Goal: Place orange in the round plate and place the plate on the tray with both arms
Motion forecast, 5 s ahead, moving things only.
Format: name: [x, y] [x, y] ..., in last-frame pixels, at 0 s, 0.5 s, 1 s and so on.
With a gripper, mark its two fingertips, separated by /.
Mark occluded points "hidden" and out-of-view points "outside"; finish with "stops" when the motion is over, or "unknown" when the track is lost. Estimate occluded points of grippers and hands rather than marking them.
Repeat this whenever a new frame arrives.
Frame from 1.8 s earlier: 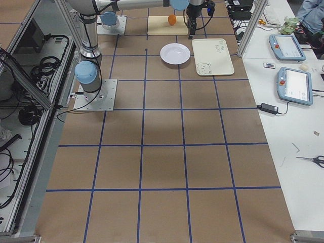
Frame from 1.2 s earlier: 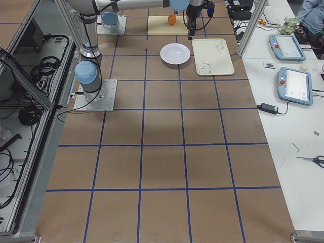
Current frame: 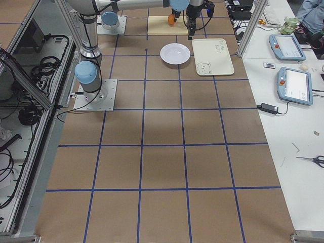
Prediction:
orange: [172, 20] [173, 27] [175, 34] [176, 40] [178, 47] [180, 51] [180, 51] [180, 51] hidden hidden hidden
left gripper: [171, 16]/[175, 22] [172, 23]/[177, 29] [173, 30]/[179, 35] [174, 36]/[181, 41] [175, 38]/[183, 42] [176, 41]/[184, 44] outside outside outside outside outside
right gripper: [190, 40]/[190, 37] [190, 40]/[190, 37] [189, 41]/[190, 38] [189, 41]/[190, 38] [190, 42]/[190, 39] [189, 45]/[189, 42] [184, 56]/[185, 52] [180, 64]/[180, 61] [175, 69]/[175, 65] [175, 68]/[175, 64] [174, 66]/[175, 63]

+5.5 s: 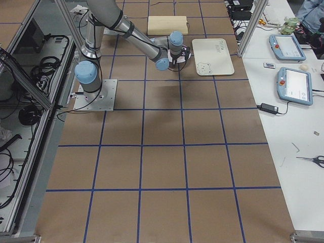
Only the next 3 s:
white round plate: [175, 53] [184, 48] [193, 44] [206, 50] [214, 54] stops
right gripper: [174, 64]/[174, 62] [184, 60]/[184, 58] [193, 56]/[193, 54] [205, 61]/[205, 59] [213, 64]/[213, 62] [215, 63]/[215, 60] [202, 48]/[202, 45]

